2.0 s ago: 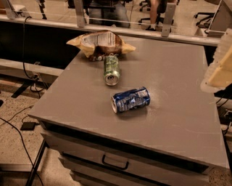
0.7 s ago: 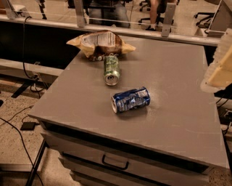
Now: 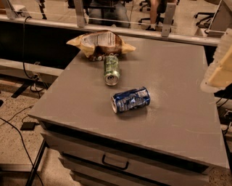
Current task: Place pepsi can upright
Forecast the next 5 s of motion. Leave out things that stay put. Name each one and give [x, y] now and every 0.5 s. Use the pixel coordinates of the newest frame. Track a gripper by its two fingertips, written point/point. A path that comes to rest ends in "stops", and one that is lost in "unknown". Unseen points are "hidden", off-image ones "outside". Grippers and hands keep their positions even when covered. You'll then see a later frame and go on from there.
robot gripper: [207, 89]/[229, 18] [207, 89]/[229, 18] [200, 98]/[205, 21] [190, 110]/[178, 30] [184, 118]/[168, 46] [178, 125]/[158, 63] [165, 118]/[147, 61] [152, 116]/[137, 63] [136, 122]/[125, 72] [126, 127]/[117, 78] [124, 123]/[117, 83]

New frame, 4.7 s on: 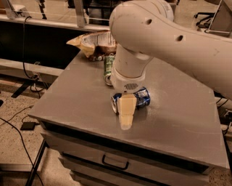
blue pepsi can: [130, 100] [130, 100] [130, 100] [131, 98] [134, 89] [137, 80] [140, 80] [142, 84] [143, 82] [145, 75] [150, 65]
robot gripper: [126, 128]/[117, 78] [123, 121]/[117, 86] [120, 114]/[116, 93] [121, 113]/[116, 91] [122, 104]/[117, 82] [124, 95]/[119, 72] [127, 92]/[122, 70] [130, 94]/[125, 73] [130, 92]/[125, 71] [132, 85]/[127, 63] [137, 74]/[132, 52]

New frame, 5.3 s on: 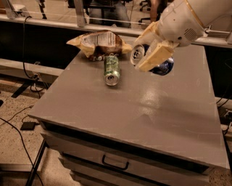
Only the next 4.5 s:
blue pepsi can: [152, 60] [142, 65] [134, 71] [131, 78] [129, 86] [128, 95] [127, 97] [126, 99] stops
robot gripper: [140, 69]/[134, 45] [132, 71]/[128, 49] [126, 75]/[123, 52] [123, 81]/[121, 58] [123, 87]/[121, 67] [123, 93]/[121, 75] [122, 96]/[120, 78] [123, 100]/[119, 79] [131, 104]/[123, 75] [142, 108]/[130, 68]

